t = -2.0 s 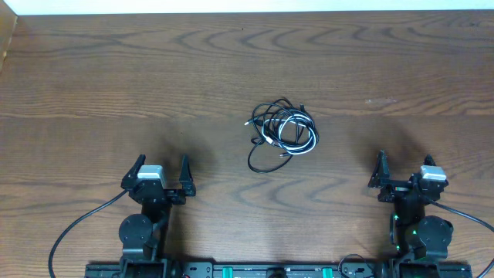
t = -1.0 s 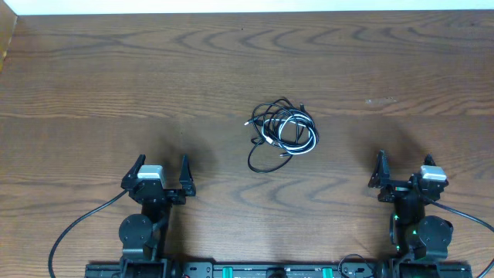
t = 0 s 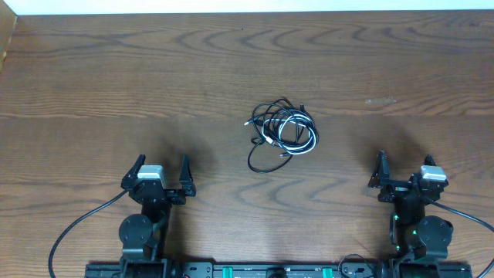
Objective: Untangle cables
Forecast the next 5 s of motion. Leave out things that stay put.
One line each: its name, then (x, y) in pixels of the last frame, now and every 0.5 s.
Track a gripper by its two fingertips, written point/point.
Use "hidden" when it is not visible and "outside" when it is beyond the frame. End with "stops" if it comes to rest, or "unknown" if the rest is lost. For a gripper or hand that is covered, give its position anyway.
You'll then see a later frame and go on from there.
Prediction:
left gripper: (143, 155)/(186, 155) (140, 151)/(185, 151) (123, 144)/(174, 145) (107, 147)/(155, 148) (90, 115)/(142, 114) (121, 81)/(171, 81) (170, 85)/(196, 86) (212, 95)/(216, 98) (228, 101)/(230, 108) (264, 113)/(262, 132) (278, 114)/(272, 134)

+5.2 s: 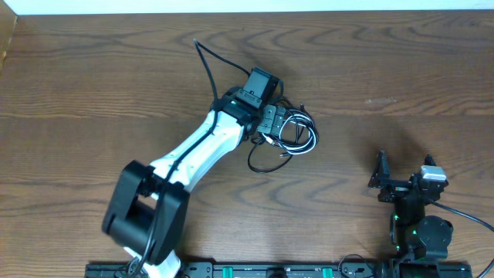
black cable: (280, 130) (282, 131) (289, 136) (289, 137) (277, 136) (261, 148) (265, 156) (267, 162) stops
white cable: (292, 134) (293, 134) (298, 137) (294, 134) (281, 131) (263, 139) (269, 147) (274, 154) stops
left gripper: (283, 114)/(276, 134) (287, 117)/(279, 135) (293, 121)/(285, 135) (289, 122)/(285, 130) (279, 119)/(276, 126) (267, 124)/(265, 130) (271, 129)/(269, 134) (269, 132)/(272, 136) (252, 134)/(271, 135) (250, 140)/(269, 143) (250, 143)/(267, 150)

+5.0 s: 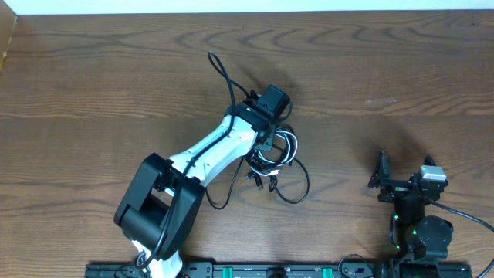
black cable: (267, 164) (266, 165) (266, 165) (266, 167) (268, 168) (267, 171) (267, 155) (279, 156) (290, 163) (298, 170) (303, 175)
white cable: (274, 154) (274, 154) (273, 154) (273, 154) (276, 154) (275, 159) (271, 144) (287, 141) (300, 149) (310, 158) (315, 165)
left gripper: (250, 143)/(267, 150) (250, 148)/(265, 156) (251, 148)/(265, 155) (250, 156)/(263, 161) (254, 159)/(263, 161) (257, 160)/(263, 163) (259, 148)/(264, 150) (276, 142)/(278, 146) (293, 146)/(294, 150) (307, 154)/(307, 157) (316, 160)/(316, 163)
right gripper: (382, 151)/(428, 155) (382, 151)/(428, 155) (382, 151)/(428, 155) (382, 151)/(428, 155) (382, 151)/(428, 155) (382, 151)/(428, 155) (383, 150)/(429, 155) (353, 165)/(379, 157) (343, 163)/(360, 159) (336, 159)/(347, 157) (333, 155)/(339, 152)

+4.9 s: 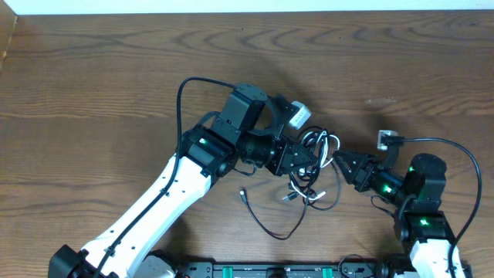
black cable: (303, 175) (302, 175) (296, 158) (293, 149) (287, 154) (271, 159) (276, 153) (284, 146) stops
white cable: (315, 164) (313, 165) (311, 147) (309, 134) (298, 140) (270, 148) (267, 143) stops
left gripper: (316, 159)/(316, 162) (312, 160)/(312, 163) (275, 136)/(275, 139) (252, 125)/(253, 129) (263, 132)/(263, 135) (267, 132)/(266, 136) (254, 121)/(252, 125) (257, 122)/(255, 128) (256, 126)/(254, 131) stops
right gripper: (333, 154)/(340, 152) (335, 156)/(339, 153) (363, 149)/(368, 144) (377, 132)/(383, 126) (374, 118)/(384, 115) (353, 119)/(371, 116) (322, 155)/(337, 151) (302, 173)/(311, 170) (289, 172)/(296, 168) (276, 157)/(284, 153) (268, 159)/(278, 154)

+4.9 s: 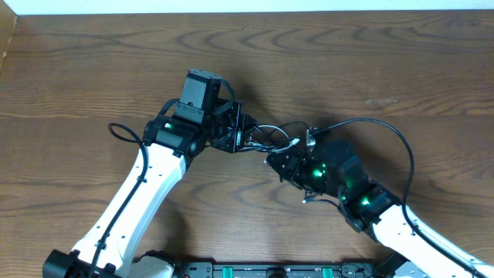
black cable: (283, 144) (284, 143) (284, 143) (283, 142) (281, 140) (282, 148) (284, 152) (284, 154) (281, 163) (290, 165) (317, 163)
white cable: (270, 142) (271, 141) (271, 141) (270, 142) (269, 134) (279, 139) (285, 142) (286, 144) (281, 155) (293, 157) (329, 160)
left gripper: (256, 127)/(254, 132) (258, 128)/(256, 133) (265, 127)/(263, 132) (272, 125)/(271, 130) (277, 122)/(277, 126) (285, 135)/(285, 138) (290, 143)/(290, 147) (290, 145)/(290, 148) (291, 147)/(291, 150) (291, 148)/(291, 151) (288, 141)/(289, 144)
right gripper: (267, 159)/(277, 154) (272, 159)/(280, 154) (284, 158)/(291, 153) (297, 156)/(304, 152) (302, 157)/(311, 154) (301, 150)/(313, 147) (296, 146)/(306, 141) (286, 146)/(292, 137) (298, 141)/(301, 136) (320, 143)/(323, 139) (373, 170)/(384, 158)

